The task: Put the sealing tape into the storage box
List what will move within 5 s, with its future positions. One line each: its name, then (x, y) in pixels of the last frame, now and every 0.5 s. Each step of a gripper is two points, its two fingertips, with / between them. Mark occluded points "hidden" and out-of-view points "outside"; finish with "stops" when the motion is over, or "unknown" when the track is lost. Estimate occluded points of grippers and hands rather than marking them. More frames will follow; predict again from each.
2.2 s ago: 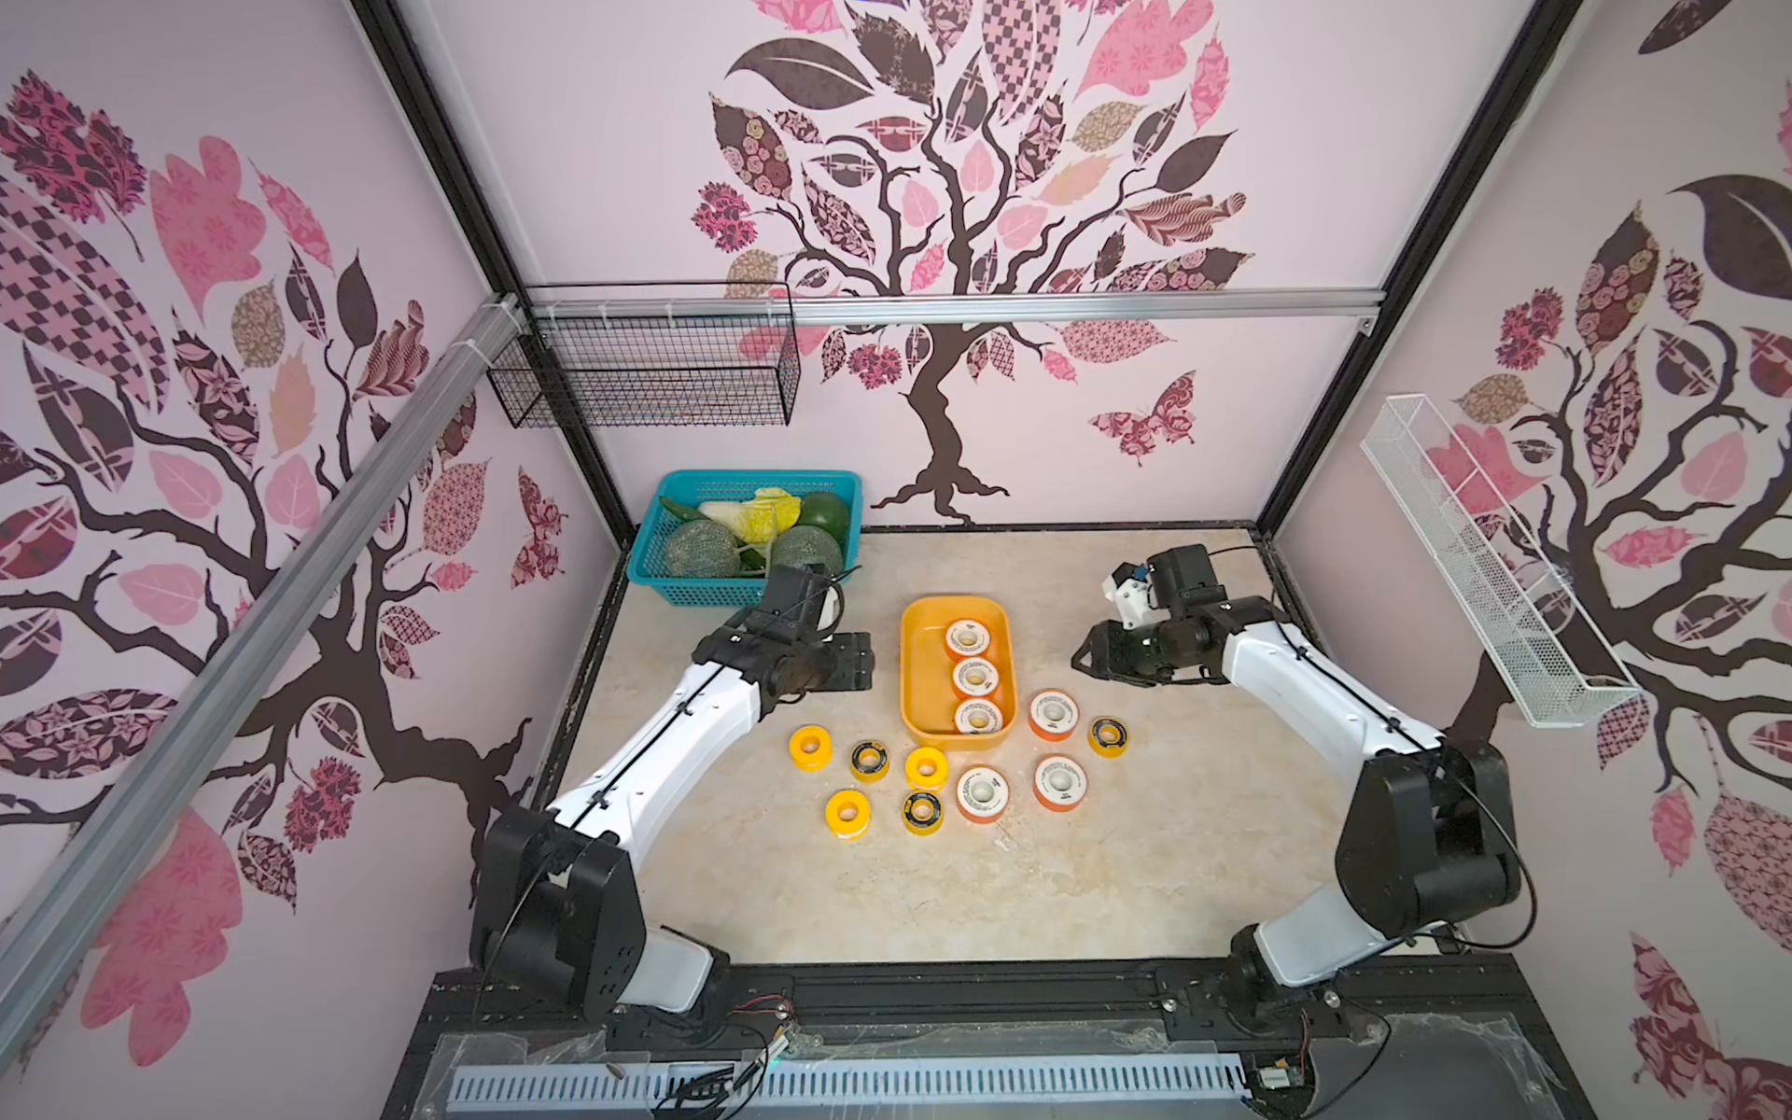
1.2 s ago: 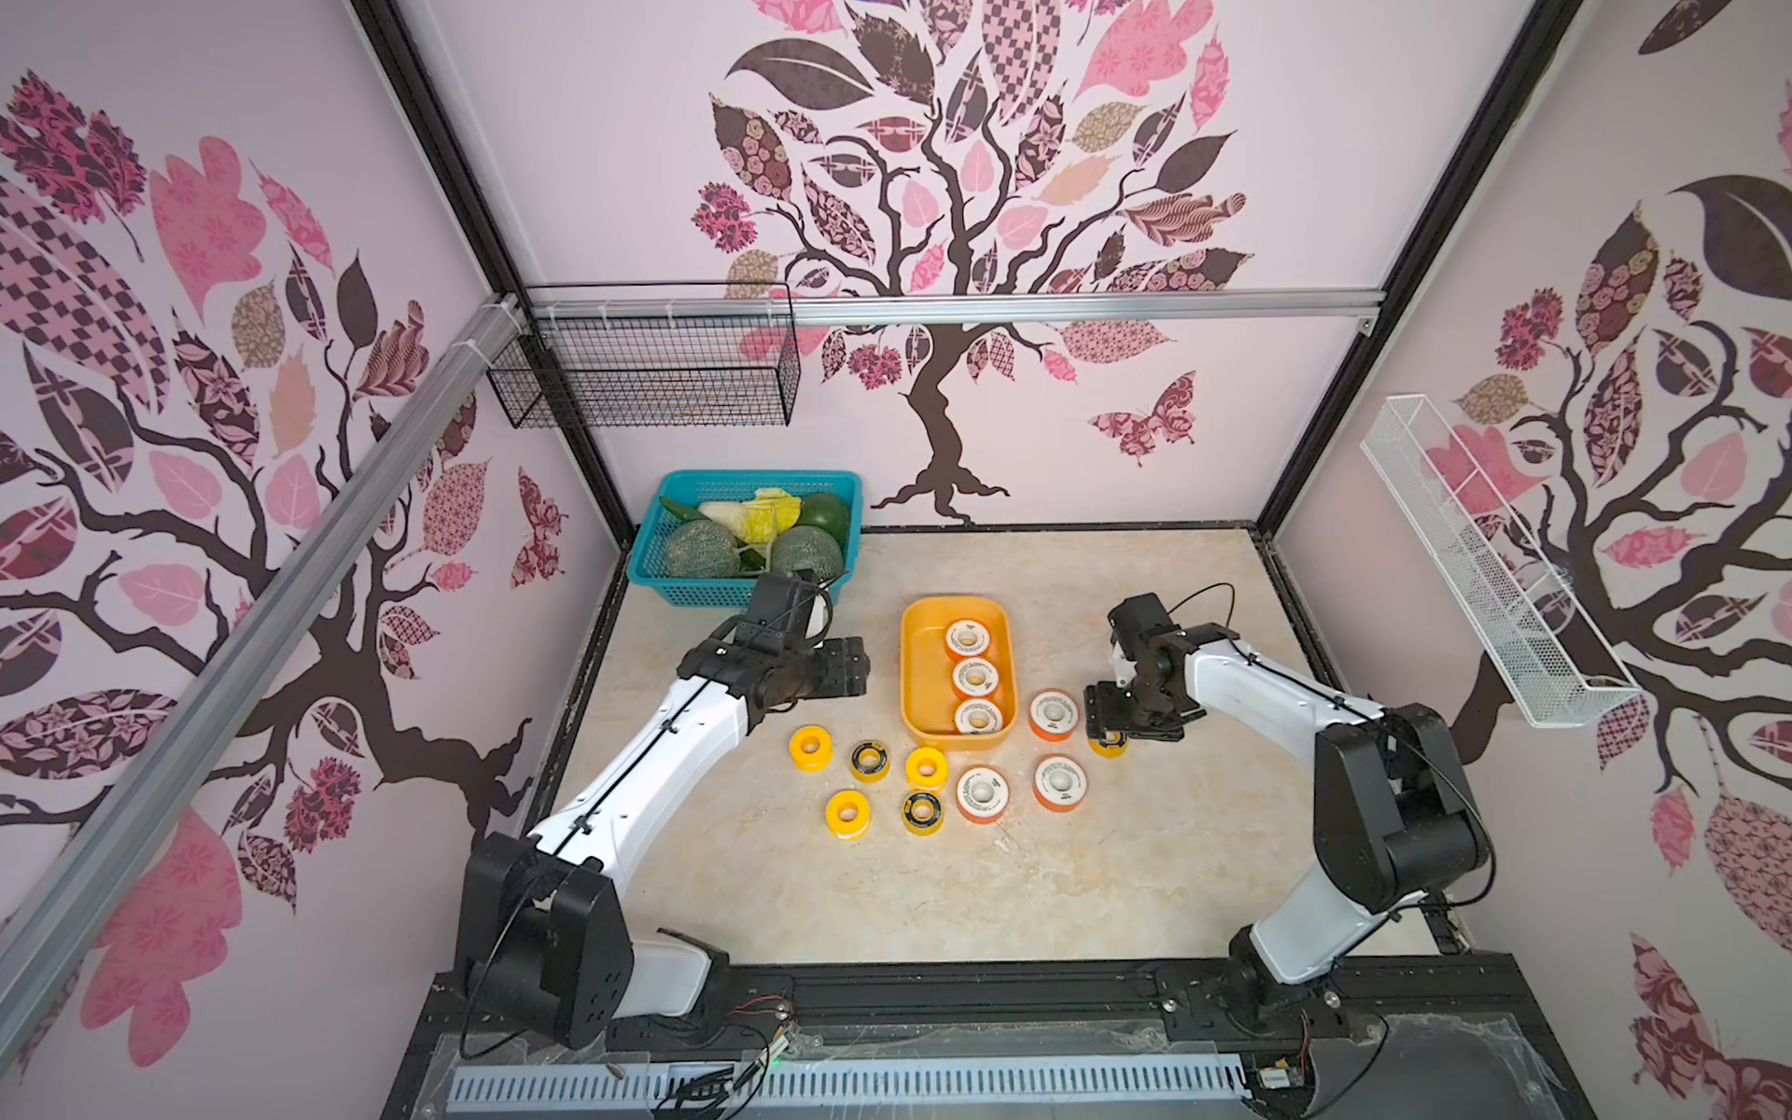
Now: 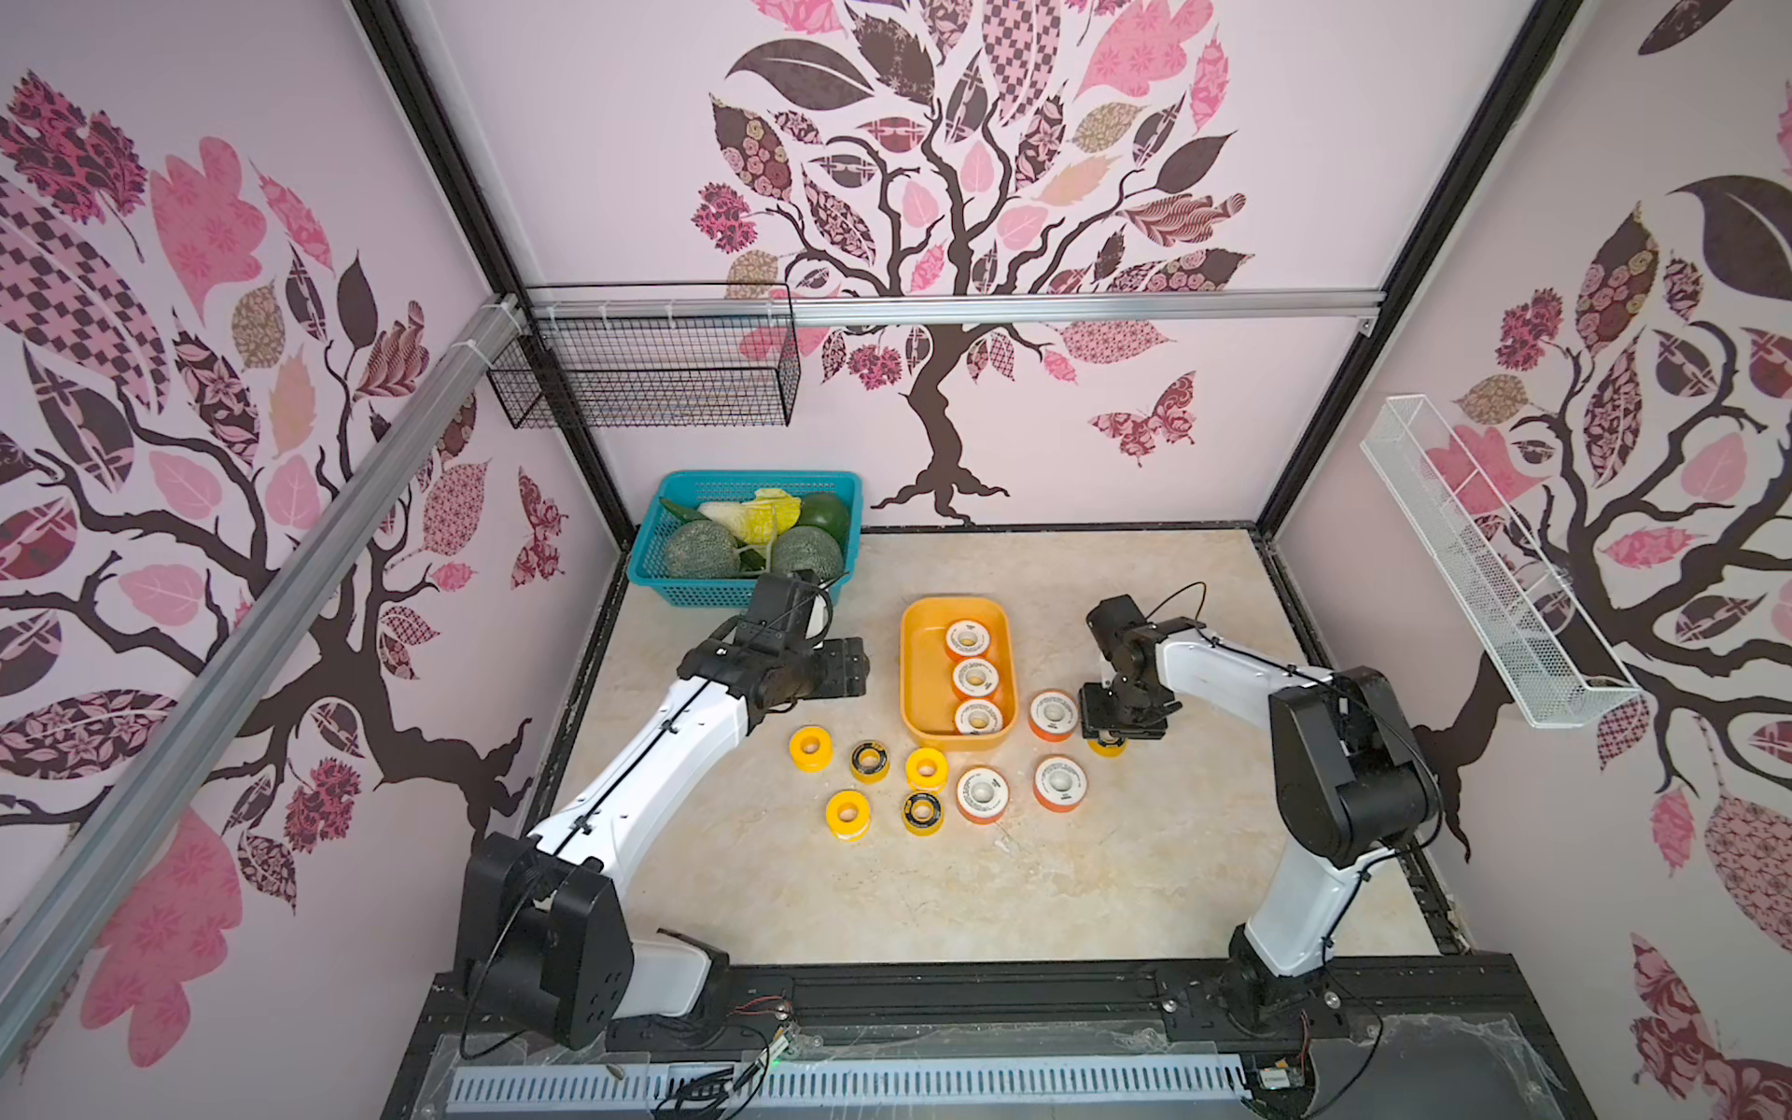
black and yellow tape roll: (1109, 736) (1109, 736) (1103, 728) (1101, 712) (1088, 688) (1053, 655) (1002, 650) (955, 658) stops
white and orange tape roll: (966, 638) (966, 638) (966, 638) (966, 638) (970, 642) (988, 661) stops
robot's left gripper: (814, 670)/(869, 667) (815, 671)/(869, 668) (841, 684)/(892, 678) (880, 684)/(913, 679) (904, 695)/(918, 693) (917, 699)/(922, 699) stops
robot's right gripper: (1086, 734)/(1127, 734) (1087, 734)/(1124, 734) (1088, 722)/(1124, 724) (1085, 704)/(1120, 707) (1075, 682)/(1110, 686) (1036, 649)/(1069, 651) (988, 648)/(1020, 647) (937, 664)/(968, 662) (935, 674)/(965, 672) (937, 669)/(968, 667) (935, 648)/(967, 646)

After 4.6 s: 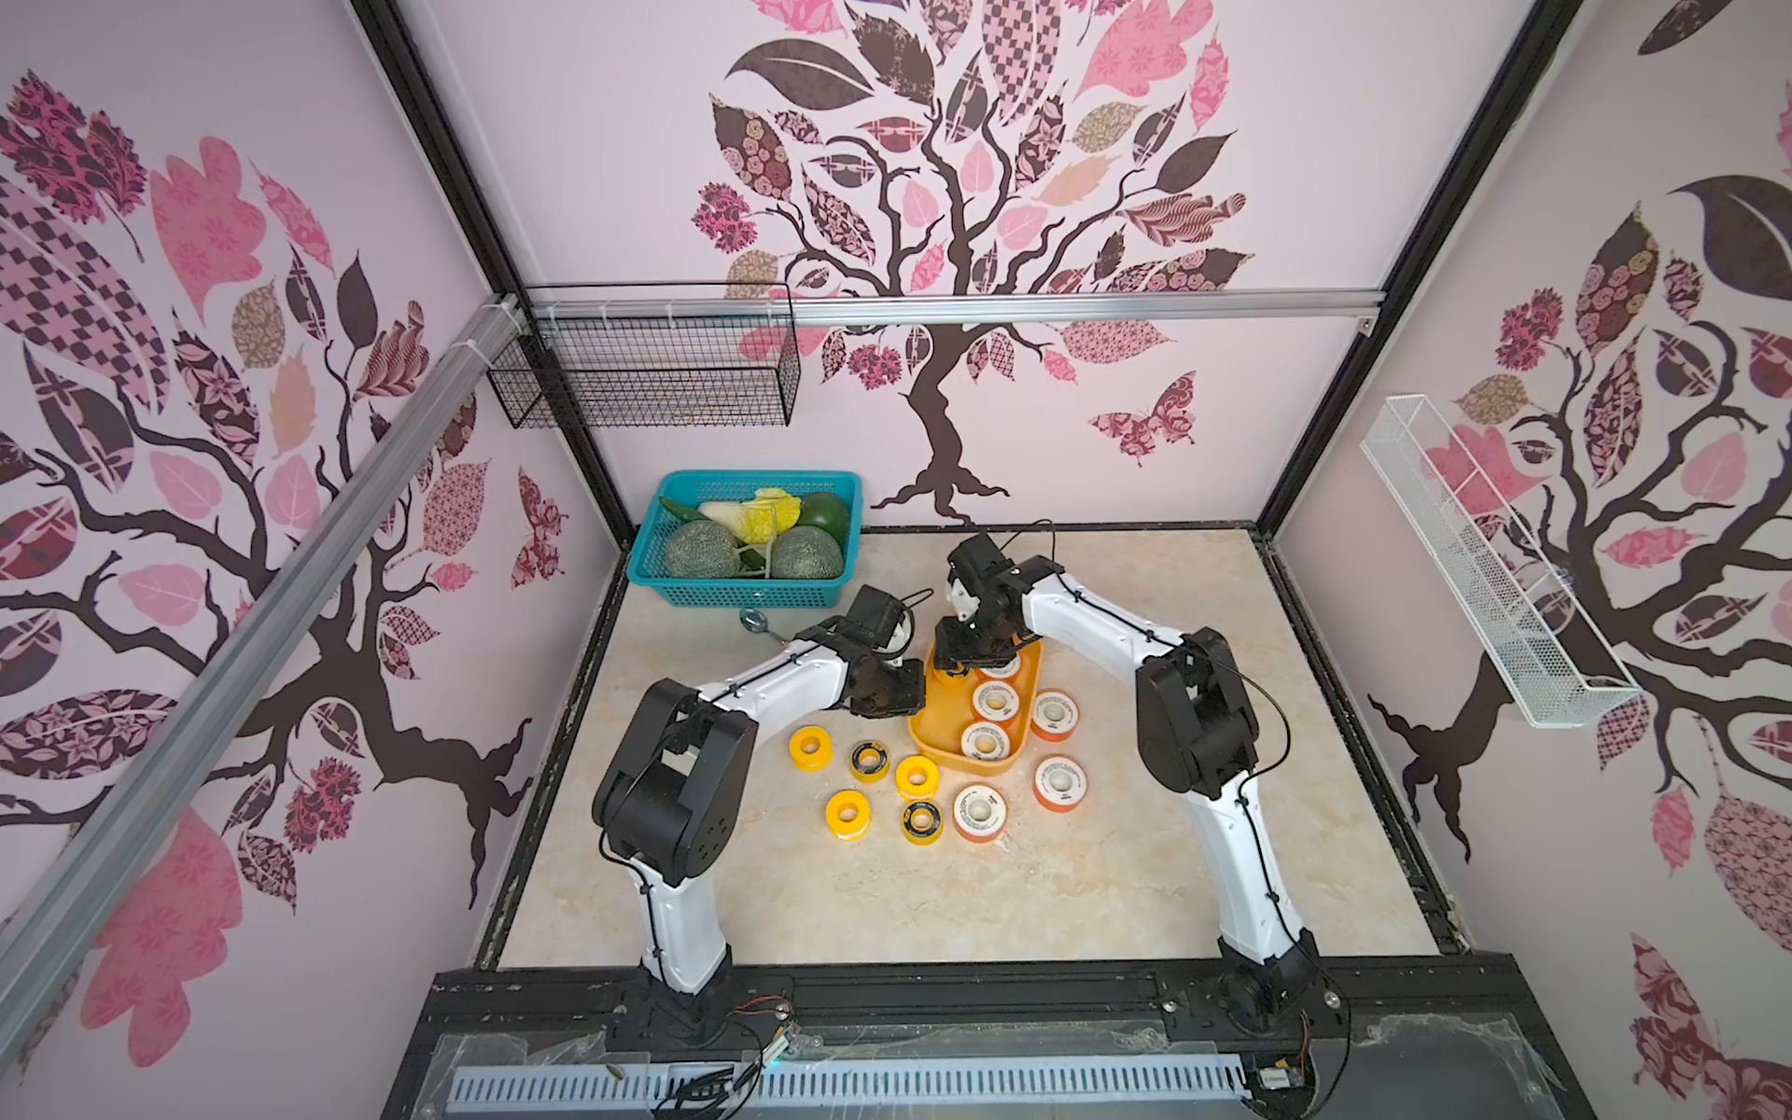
robot's left gripper: (915, 704)/(924, 703) (915, 704)/(923, 704) (915, 705)/(924, 704) (913, 706)/(926, 705) (900, 675)/(939, 671) (843, 689)/(886, 685) (823, 724)/(867, 721) (834, 746)/(879, 746) (842, 751)/(885, 751) stops
robot's right gripper: (936, 665)/(966, 663) (935, 648)/(967, 646) (935, 649)/(973, 646) (935, 649)/(977, 645) (970, 615)/(1010, 618) (1013, 647)/(1048, 654) (1035, 664)/(1059, 670) (1035, 663)/(1050, 667) (1032, 671)/(1047, 675) stops

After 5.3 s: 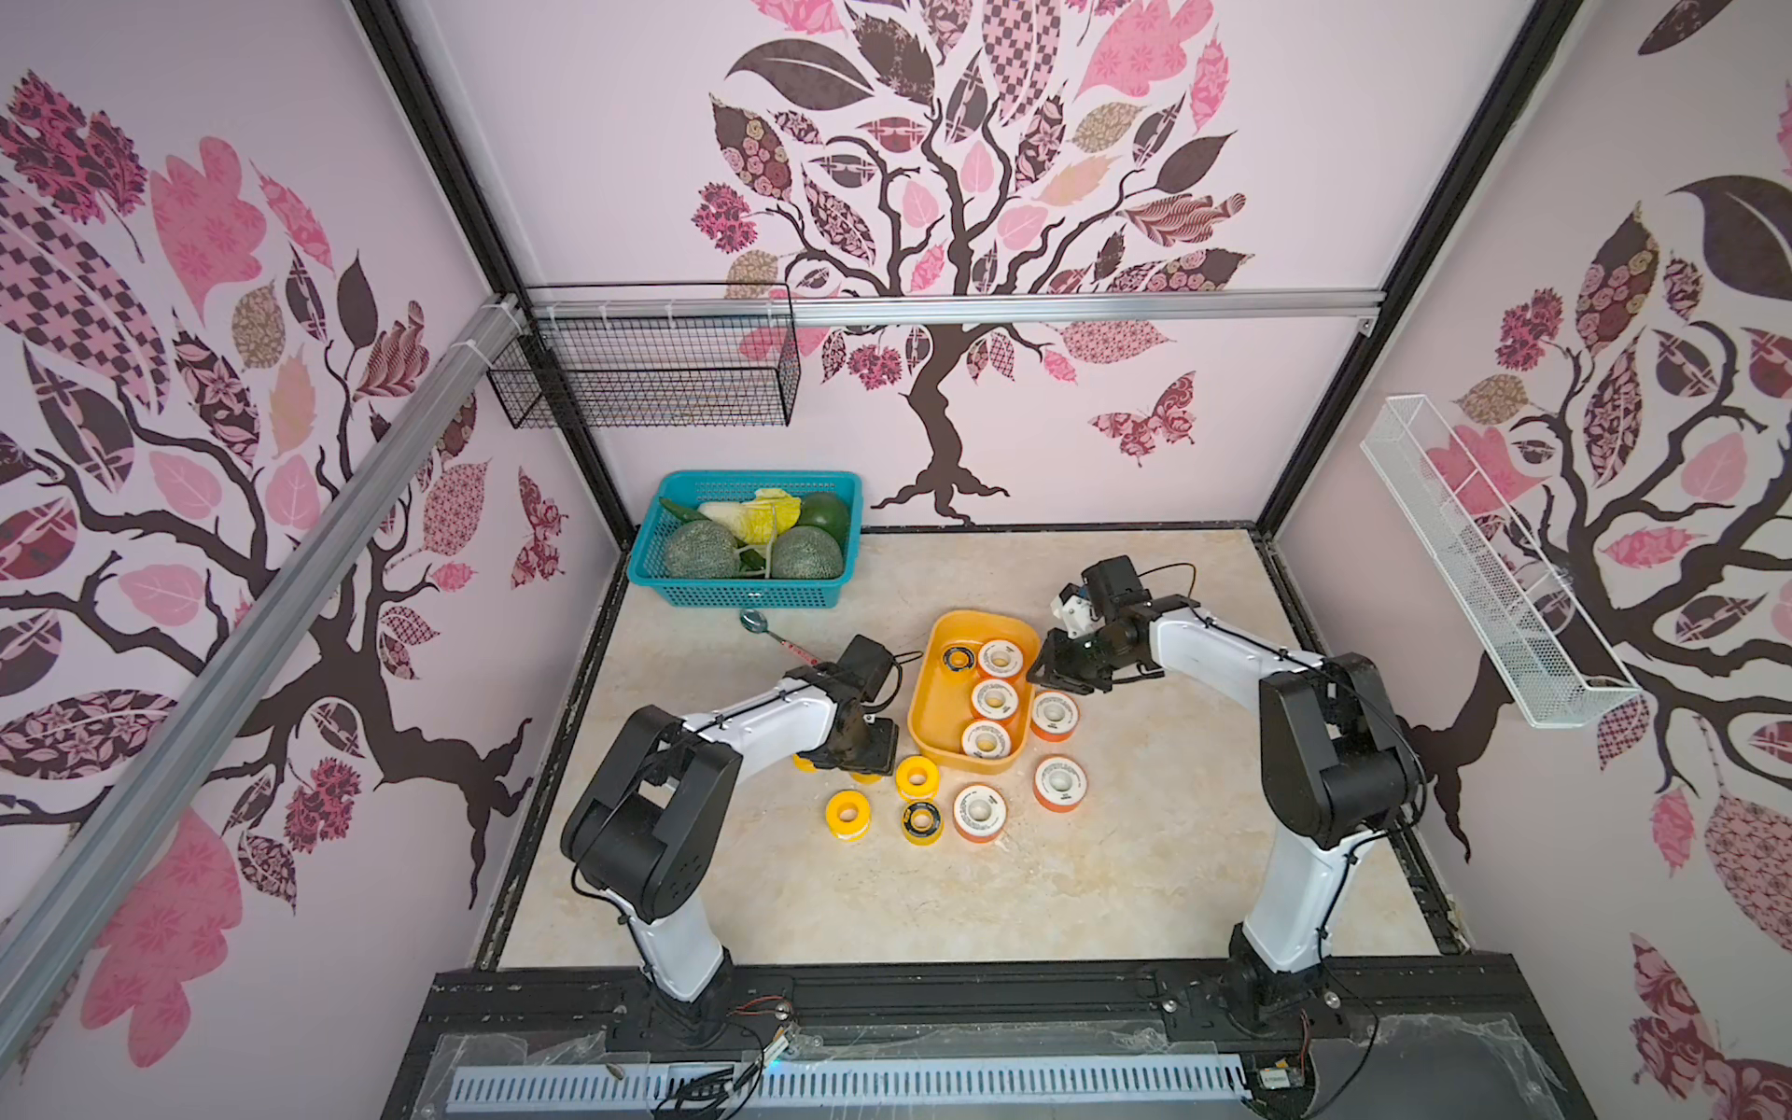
black and yellow tape roll: (868, 759) (868, 759) hidden hidden hidden hidden hidden hidden (949, 697) stops
robot's left gripper: (848, 758)/(888, 762) (846, 755)/(882, 760) (855, 703)/(892, 707) (897, 654)/(933, 659) (921, 666)/(956, 674) (930, 677)/(963, 687) (934, 682)/(966, 694) (935, 683)/(967, 695) (934, 680)/(970, 694) (935, 679)/(969, 692) (932, 687)/(950, 694)

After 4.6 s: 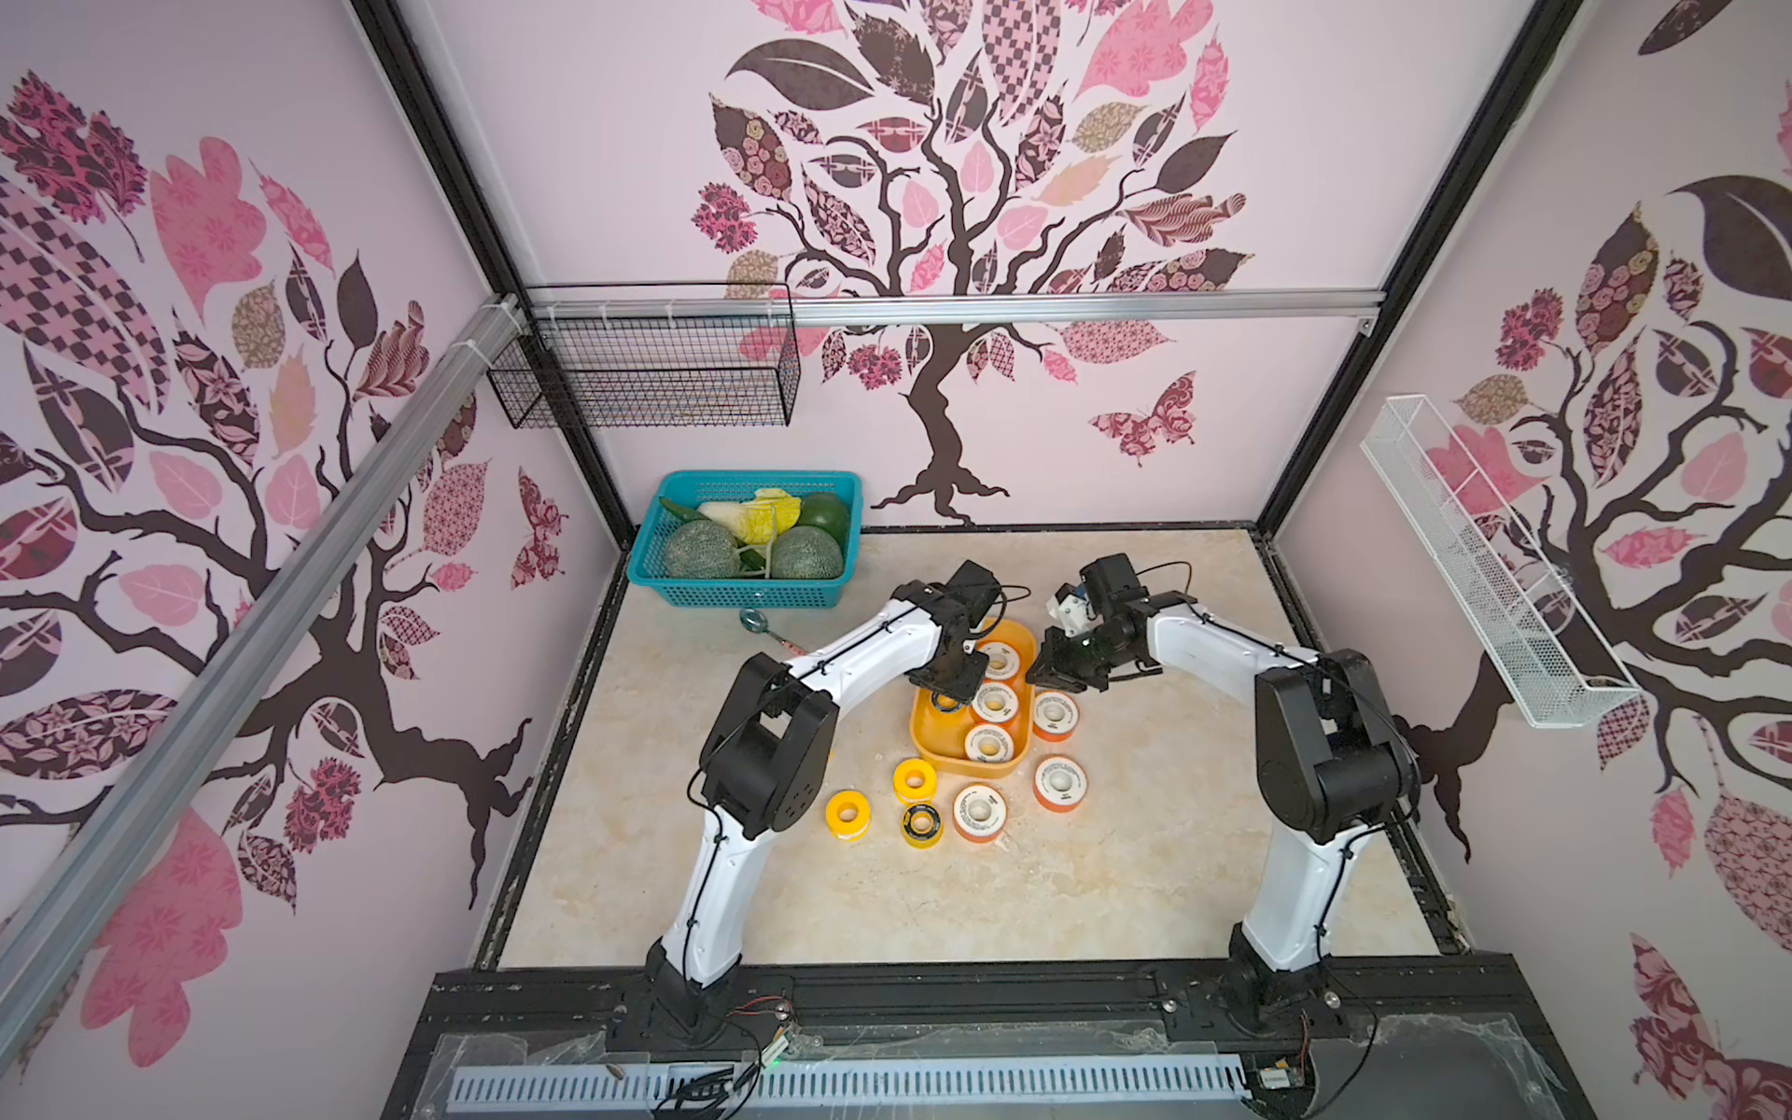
robot's left gripper: (938, 681)/(964, 691) (930, 685)/(949, 692) (888, 675)/(910, 679) (870, 682)/(902, 685) (870, 683)/(900, 681) (853, 690)/(882, 683) stops
robot's right gripper: (1027, 678)/(1034, 681) (1026, 677)/(1033, 680) (1027, 666)/(1035, 668) (1026, 651)/(1047, 655) (992, 734)/(1022, 720) (922, 831)/(955, 793) (905, 840)/(939, 797) (905, 848)/(937, 806) (908, 841)/(934, 808) (906, 835)/(932, 803) (925, 768)/(955, 745)

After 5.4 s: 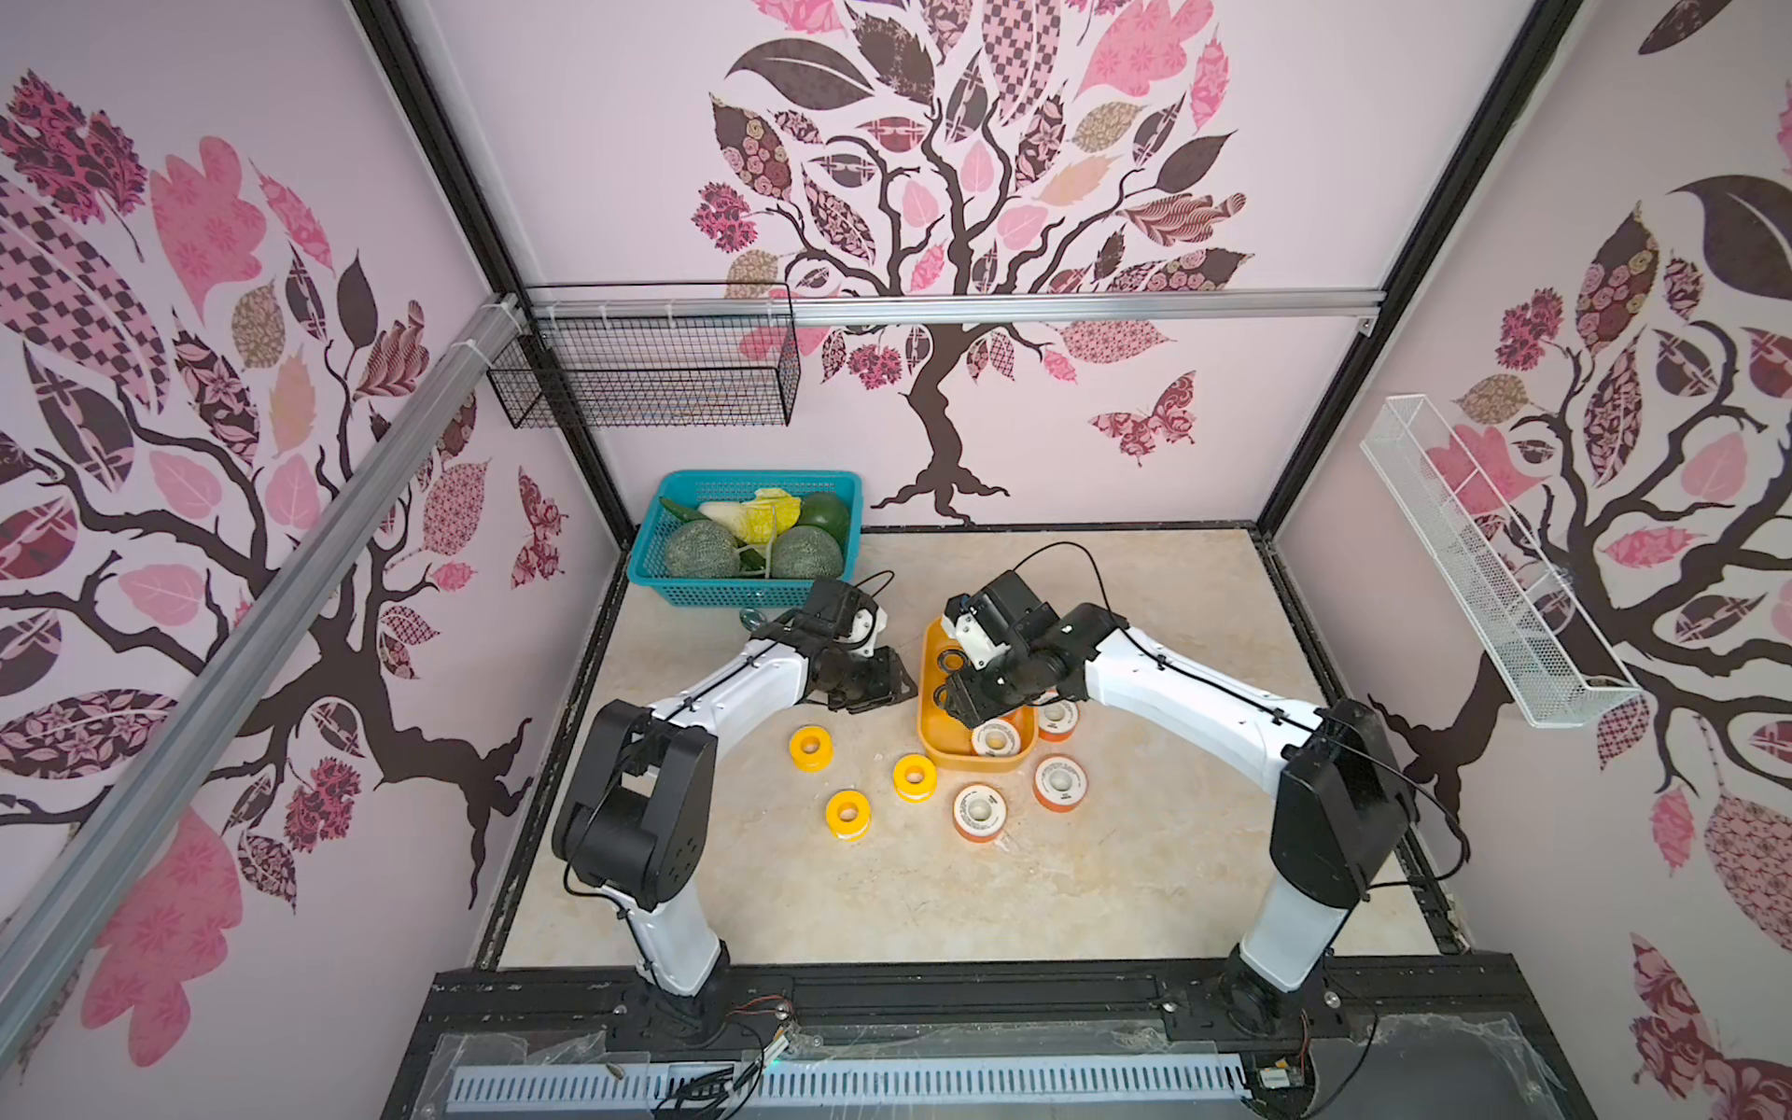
robot's left gripper: (896, 697)/(916, 692) (914, 702)/(927, 699) (916, 706)/(926, 704) (916, 706)/(925, 704) (917, 706)/(926, 704) (917, 706)/(926, 704) (917, 703)/(927, 700) (912, 694)/(933, 689) (888, 680)/(918, 677) (905, 739)/(944, 749) (944, 789)/(994, 824)
robot's right gripper: (948, 711)/(980, 696) (948, 729)/(980, 715) (945, 731)/(977, 718) (934, 731)/(965, 717) (929, 730)/(965, 714) (928, 729)/(963, 713) (941, 703)/(977, 691) (1004, 674)/(1040, 673) (1054, 682)/(1087, 687) stops

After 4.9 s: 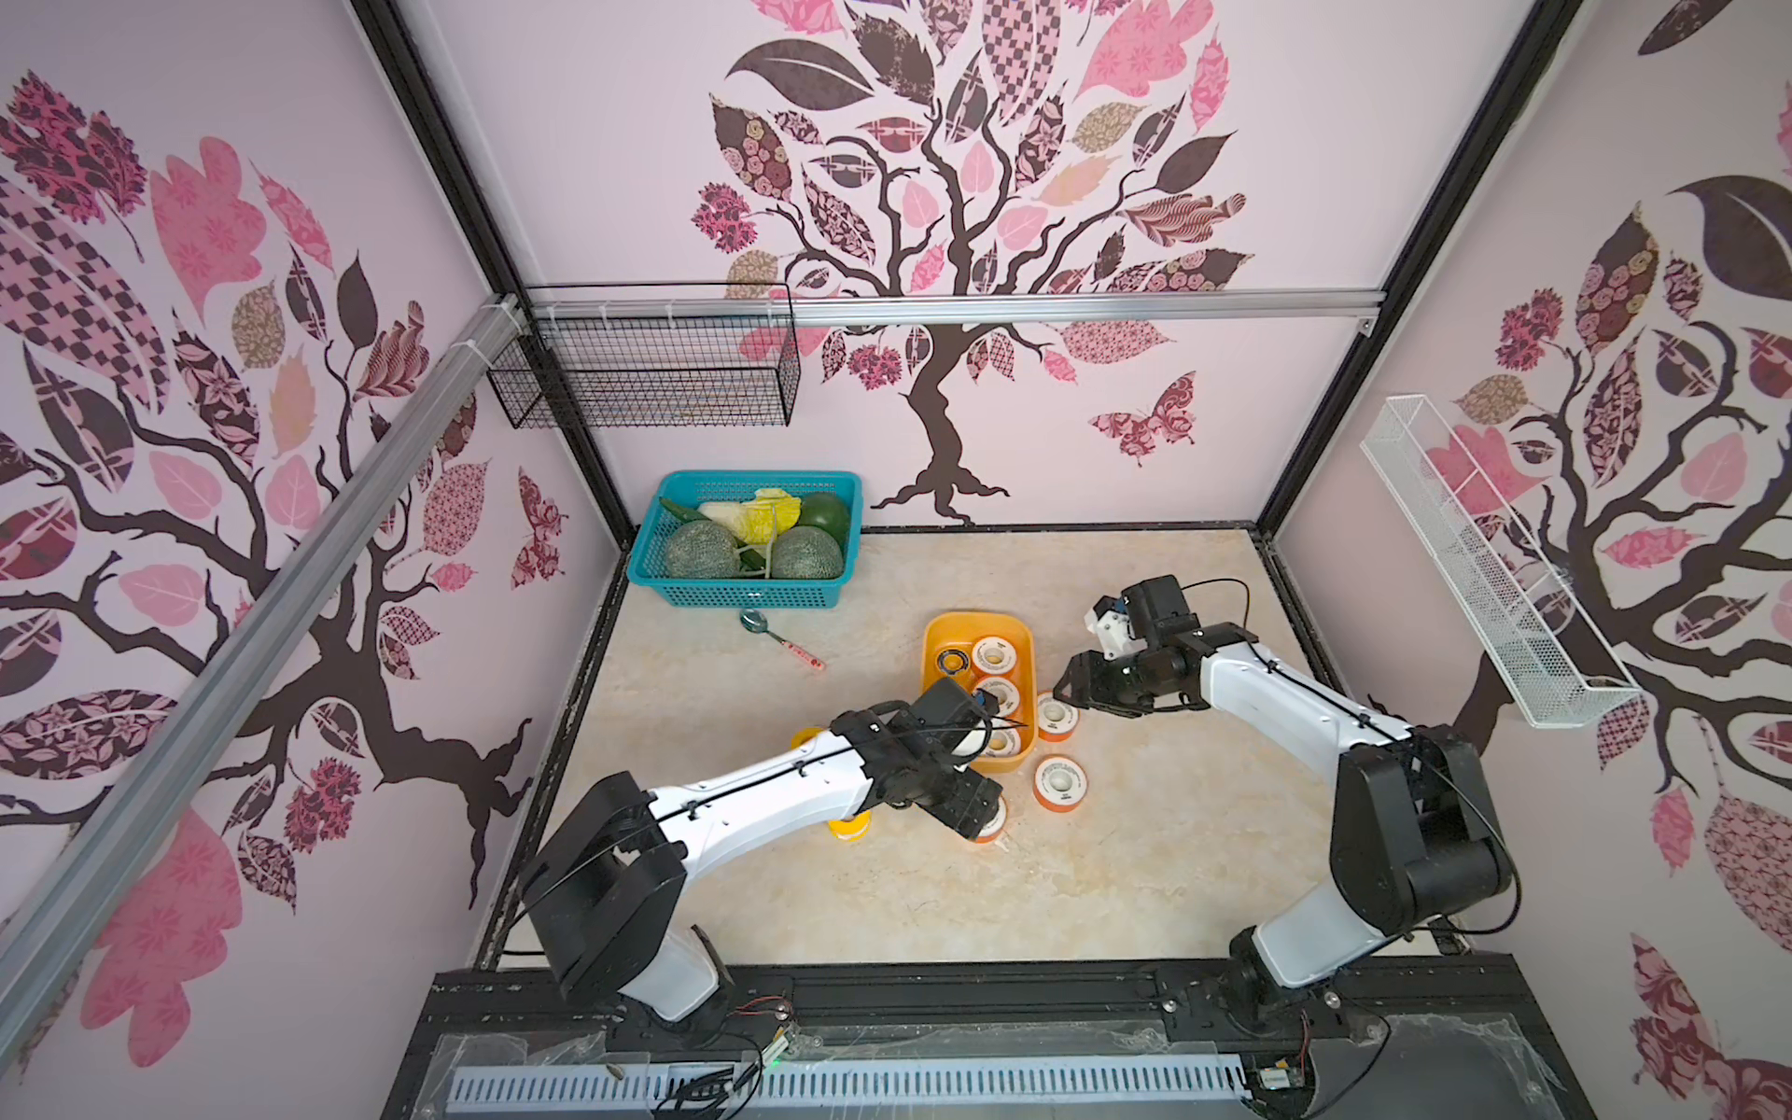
white and orange tape roll: (977, 812) hidden hidden hidden (977, 815) hidden hidden hidden hidden hidden (986, 650)
robot's left gripper: (945, 782)/(994, 814) (939, 793)/(994, 834) (952, 791)/(1005, 836) (956, 793)/(1006, 836) (961, 795)/(1003, 832) (960, 798)/(999, 832) (964, 776)/(1004, 810) (954, 721)/(999, 749) (957, 666)/(1002, 685) (949, 640)/(993, 654) (959, 637)/(1002, 650)
robot's right gripper: (1055, 694)/(1084, 700) (1055, 697)/(1085, 703) (1054, 698)/(1084, 705) (1054, 698)/(1084, 705) (1054, 699)/(1084, 705) (1054, 699)/(1084, 705) (1050, 703)/(1078, 710) (1041, 703)/(1060, 709) (1031, 690)/(1039, 693) (1024, 692)/(1030, 695) (1017, 695)/(1024, 697)

